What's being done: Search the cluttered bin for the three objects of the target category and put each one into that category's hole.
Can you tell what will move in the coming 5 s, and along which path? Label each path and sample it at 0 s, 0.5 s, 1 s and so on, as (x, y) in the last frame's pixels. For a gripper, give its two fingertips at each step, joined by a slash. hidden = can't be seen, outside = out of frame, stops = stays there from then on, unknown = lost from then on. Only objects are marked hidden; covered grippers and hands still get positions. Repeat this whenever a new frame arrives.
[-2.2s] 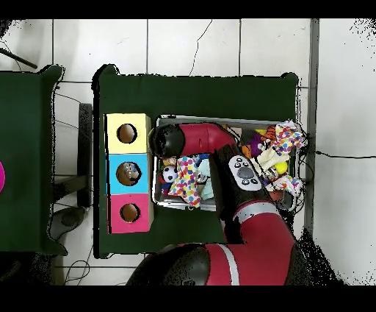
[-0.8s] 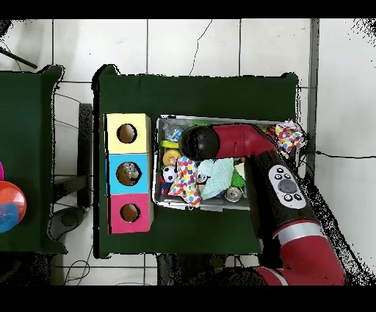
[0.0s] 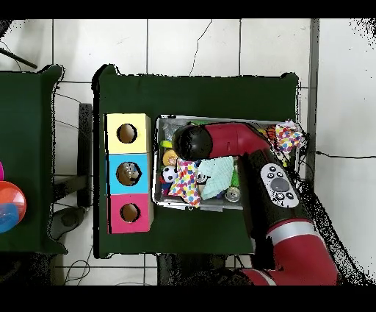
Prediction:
gripper: (191, 138)/(191, 138) (182, 136)/(182, 136) (178, 141)/(178, 141) (174, 146)/(174, 146) (172, 145)/(172, 145) (169, 134)/(169, 134) (177, 112)/(177, 112) (167, 116)/(167, 116) (150, 127)/(150, 127) (162, 125)/(162, 125) (181, 129)/(181, 129)

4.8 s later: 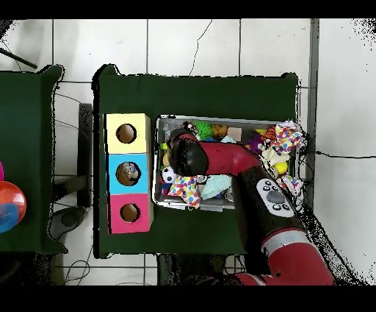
gripper: (181, 129)/(181, 129) (172, 114)/(172, 114) (160, 96)/(160, 96) (186, 91)/(186, 91) (183, 97)/(183, 97) (182, 96)/(182, 96) (191, 103)/(191, 103) (182, 105)/(182, 105) (170, 105)/(170, 105) (179, 110)/(179, 110) (179, 113)/(179, 113)

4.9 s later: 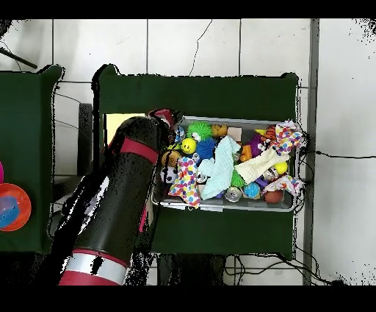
gripper: (180, 112)/(180, 112) (179, 113)/(179, 113) (179, 114)/(179, 114) (177, 113)/(177, 113) (175, 114)/(175, 114) (177, 117)/(177, 117) (178, 119)/(178, 119) (179, 121)/(179, 121) (174, 121)/(174, 121) (175, 120)/(175, 120) (193, 121)/(193, 121)

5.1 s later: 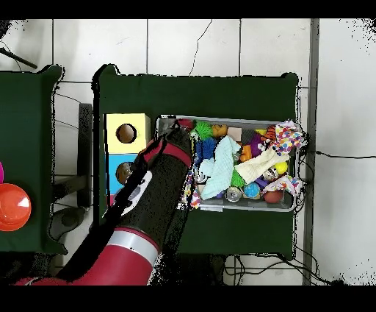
gripper: (193, 121)/(193, 121) (198, 124)/(198, 124) (197, 124)/(197, 124) (200, 123)/(200, 123) (196, 122)/(196, 122) (191, 122)/(191, 122) (191, 122)/(191, 122) (189, 121)/(189, 121) (182, 118)/(182, 118) (179, 118)/(179, 118) (174, 119)/(174, 119)

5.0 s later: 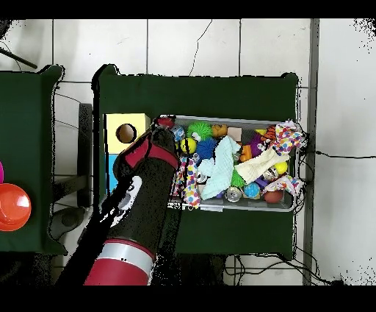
gripper: (172, 120)/(172, 120) (153, 122)/(153, 122) (151, 122)/(151, 122) (155, 120)/(155, 120) (168, 116)/(168, 116) (174, 116)/(174, 115) (170, 123)/(172, 112) (170, 122)/(172, 112) (166, 123)/(168, 113) (168, 124)/(169, 113) (167, 117)/(166, 106)

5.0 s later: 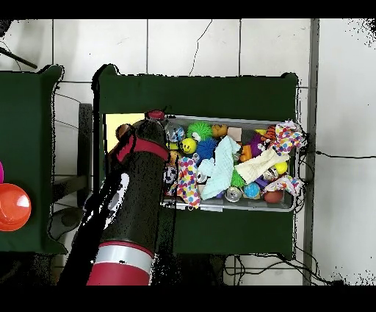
gripper: (166, 116)/(165, 105) (158, 110)/(155, 100) (152, 107)/(153, 96) (153, 110)/(155, 100) (153, 115)/(155, 105) (155, 119)/(158, 108) (158, 117)/(161, 106) (161, 115)/(164, 104) (161, 116)/(164, 106) (161, 120)/(163, 110) (163, 119)/(164, 109)

